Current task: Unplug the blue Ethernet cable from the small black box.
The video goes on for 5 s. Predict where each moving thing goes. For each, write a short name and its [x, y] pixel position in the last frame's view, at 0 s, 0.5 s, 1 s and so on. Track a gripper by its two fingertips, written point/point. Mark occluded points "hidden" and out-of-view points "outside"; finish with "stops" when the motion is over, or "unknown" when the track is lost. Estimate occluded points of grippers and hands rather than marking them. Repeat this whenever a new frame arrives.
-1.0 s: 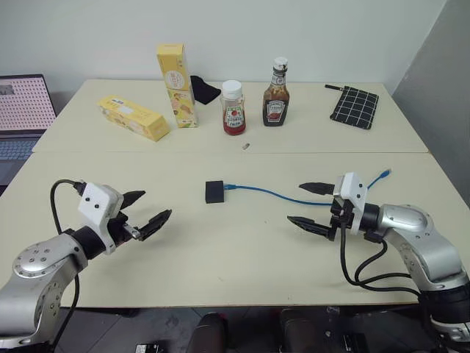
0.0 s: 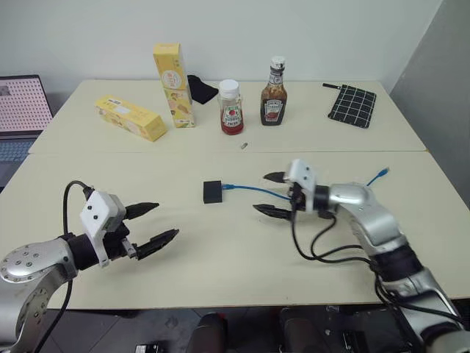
small black box: [213, 192] [210, 192] [208, 189] [205, 189] [200, 197] [200, 197] [214, 207] [227, 220] [227, 219] [227, 220] [226, 224]
blue Ethernet cable: [308, 202] [306, 203] [305, 203] [303, 200] [300, 195] [299, 194] [310, 200] [319, 208] stops
left gripper: [159, 204]/[179, 230] [156, 201]/[174, 228] [155, 199]/[173, 224] [171, 197]/[187, 216] [194, 194]/[207, 208] [201, 197]/[208, 206] [219, 207]/[222, 214] [232, 220]/[233, 228] [231, 219]/[233, 227] [231, 220]/[232, 228] [230, 224]/[231, 232]
right gripper: [263, 176]/[253, 206] [238, 182]/[232, 201] [227, 183]/[225, 192] [225, 179]/[225, 185] [219, 181]/[221, 189] [218, 181]/[221, 190] [234, 190]/[239, 215] [246, 199]/[244, 222] [242, 205]/[240, 225] [242, 211]/[240, 219] [242, 215]/[240, 221]

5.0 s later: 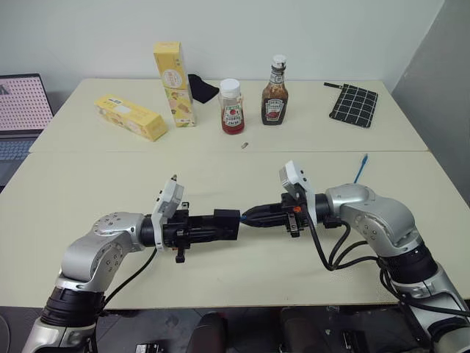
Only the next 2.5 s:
small black box: [226, 224] [204, 213] [197, 190] [156, 172] [148, 182] [143, 183]
blue Ethernet cable: [319, 209] [339, 216] [352, 215] [352, 217] [352, 217] [348, 216]
left gripper: [230, 224]/[231, 232] [208, 212]/[211, 219] [200, 189]/[205, 195] [152, 171]/[163, 175] [142, 184]/[158, 188] [131, 204]/[156, 211]
right gripper: [242, 215]/[240, 221] [267, 198]/[266, 201] [282, 176]/[278, 184] [252, 176]/[244, 198] [243, 183]/[236, 204] [250, 187]/[242, 207]

